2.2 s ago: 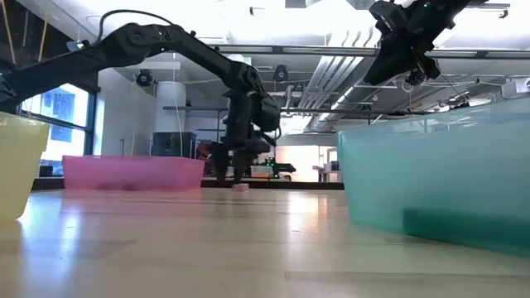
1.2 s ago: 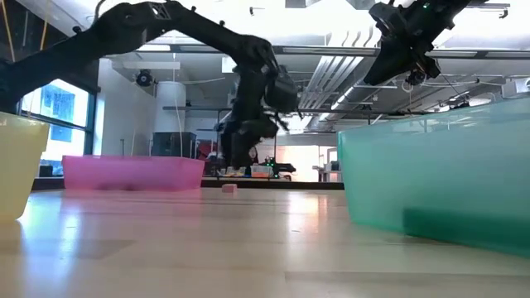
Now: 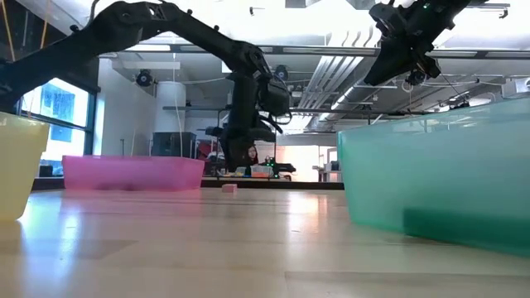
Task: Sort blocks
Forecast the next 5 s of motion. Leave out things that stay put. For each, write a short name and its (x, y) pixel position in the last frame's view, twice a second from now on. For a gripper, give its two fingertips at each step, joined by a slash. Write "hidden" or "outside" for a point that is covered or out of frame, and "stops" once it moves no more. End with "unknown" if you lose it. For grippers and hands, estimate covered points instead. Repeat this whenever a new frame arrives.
pink rectangular block: (229, 188) (229, 188) (229, 188) (233, 188) (234, 188) (234, 188) (234, 188) (234, 188) (234, 188) (234, 188) (216, 190)
robot's left gripper: (231, 171)/(231, 171) (235, 167)/(235, 167) (230, 179)/(230, 179) (233, 183)/(233, 183) (241, 166)/(241, 166) (245, 170)/(245, 170) (233, 177)/(233, 177) (232, 176)/(232, 176) (239, 180)/(239, 180) (236, 184)/(236, 184) (202, 188)/(202, 188)

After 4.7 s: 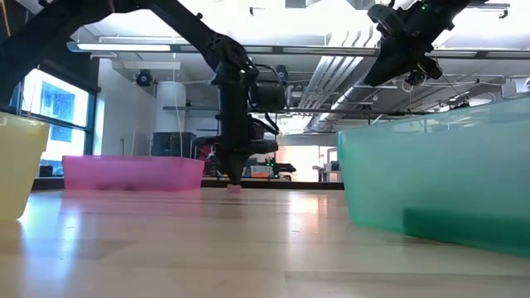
pink rectangular block: (234, 188) (203, 192) (182, 195) (182, 195) (182, 195) (182, 195) (181, 195) (103, 85) hidden hidden hidden
robot's left gripper: (235, 186)/(235, 186) (184, 186)/(184, 186) (214, 134)/(214, 134) (146, 134)/(147, 134) (183, 150)/(201, 141) (171, 182)/(196, 178) (168, 209)/(192, 214) (142, 120)/(144, 118) outside outside (151, 68)/(151, 60)
robot's right gripper: (370, 85)/(370, 85) (370, 85)/(370, 85) (370, 85)/(370, 85) (370, 85)/(370, 85) (368, 93)/(368, 93) (365, 102)/(365, 102) (379, 79)/(379, 79) (379, 77)/(379, 77) (377, 76)/(377, 76) (377, 75)/(377, 75) (392, 22)/(392, 22)

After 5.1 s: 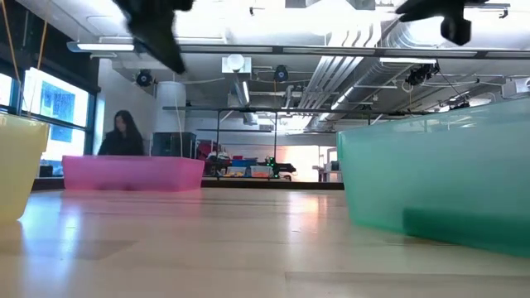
robot's left gripper: (180, 73)/(181, 71) (187, 53)/(187, 53) (168, 59)/(168, 59) (156, 86)/(156, 86) (154, 100)/(154, 100) (154, 100)/(154, 100) (154, 100)/(154, 100) (154, 100)/(154, 100) (144, 86)/(144, 86) (143, 75)/(143, 74) (133, 66)/(133, 66)
robot's right gripper: (398, 20)/(398, 20) (411, 43)/(411, 43) (403, 27)/(403, 27) (415, 3)/(415, 3) outside outside (436, 13)/(436, 13) (425, 78)/(425, 79) (436, 45)/(436, 45) (434, 61)/(434, 61) (434, 60)/(434, 60)

